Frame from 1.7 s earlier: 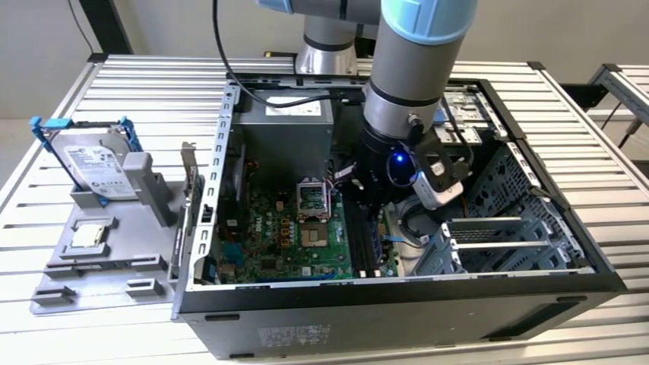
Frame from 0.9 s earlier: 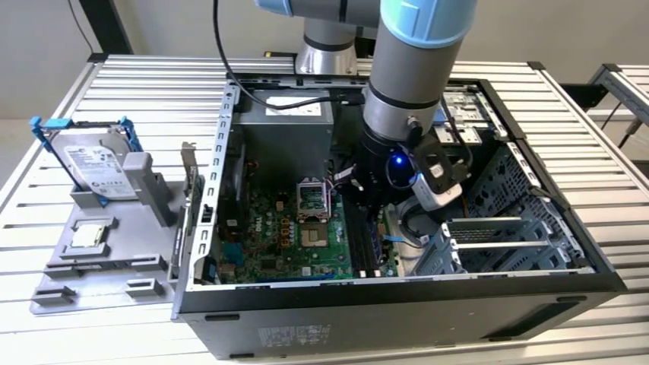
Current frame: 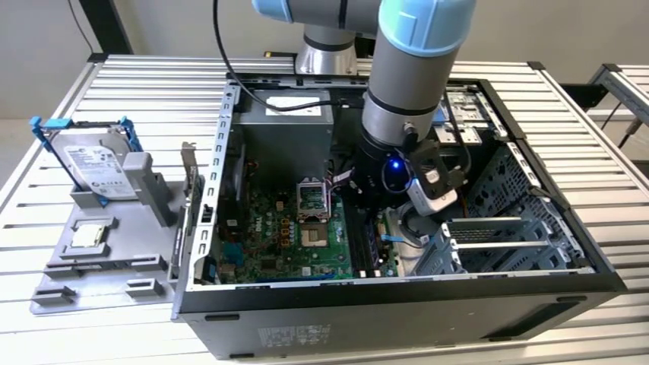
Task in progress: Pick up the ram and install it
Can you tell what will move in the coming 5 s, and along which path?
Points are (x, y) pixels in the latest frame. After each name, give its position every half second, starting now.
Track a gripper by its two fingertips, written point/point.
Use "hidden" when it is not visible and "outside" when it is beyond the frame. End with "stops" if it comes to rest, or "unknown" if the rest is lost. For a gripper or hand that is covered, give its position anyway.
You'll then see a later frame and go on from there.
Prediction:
gripper: (368, 219)/(368, 219) (368, 219)/(368, 219) (397, 213)/(341, 214) (401, 204)/(343, 205) (371, 208)/(371, 208) (371, 208)/(371, 208) (372, 208)/(372, 208) (372, 208)/(372, 208) (371, 206)/(371, 206) stops

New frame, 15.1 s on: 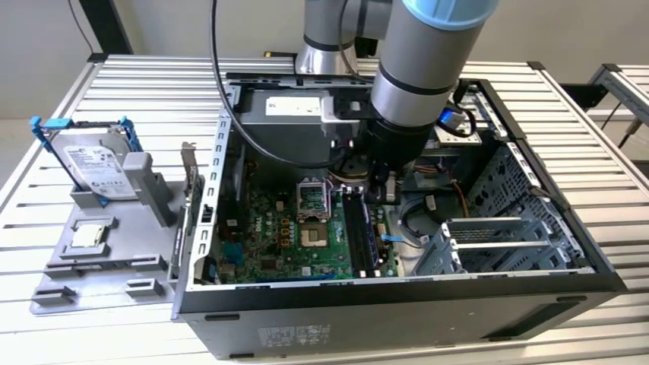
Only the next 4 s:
gripper: (370, 199)/(370, 199) (372, 204)/(372, 204) (374, 213)/(374, 213) (373, 214)/(373, 214) (372, 217)/(372, 217) (370, 221)/(370, 221) (370, 218)/(370, 218) (373, 209)/(373, 209) (376, 200)/(376, 200)

